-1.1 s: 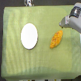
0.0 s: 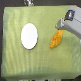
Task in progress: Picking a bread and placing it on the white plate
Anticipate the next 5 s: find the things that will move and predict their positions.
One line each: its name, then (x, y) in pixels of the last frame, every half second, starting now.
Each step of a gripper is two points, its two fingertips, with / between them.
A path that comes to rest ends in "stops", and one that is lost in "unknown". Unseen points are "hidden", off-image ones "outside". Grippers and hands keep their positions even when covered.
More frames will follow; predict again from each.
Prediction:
golden bread: (56, 39) (56, 39) (56, 39) (56, 39) (56, 39) (56, 39) (56, 39) (56, 39) (56, 39) (56, 39) (55, 37)
gray robot gripper: (58, 30)/(68, 30) (57, 32)/(66, 33) (55, 34)/(65, 35) (54, 36)/(63, 37) (53, 37)/(62, 38) (53, 38)/(62, 39) (53, 39)/(61, 39) (54, 39)/(61, 39) (54, 38)/(60, 39) (55, 38)/(59, 38) (54, 35)/(58, 36)

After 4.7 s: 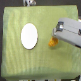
golden bread: (55, 38) (55, 36) (52, 33) (45, 31) (36, 31) (31, 31) (30, 32) (30, 32) (30, 31) stops
gray robot gripper: (54, 37)/(58, 37) (54, 35)/(58, 35) (51, 32)/(55, 32) (43, 29)/(48, 30) (34, 29)/(39, 29) (29, 29)/(34, 30) (27, 30)/(32, 31) (27, 31)/(32, 32) (25, 32)/(32, 32) (24, 30)/(33, 31) (25, 25)/(35, 26)

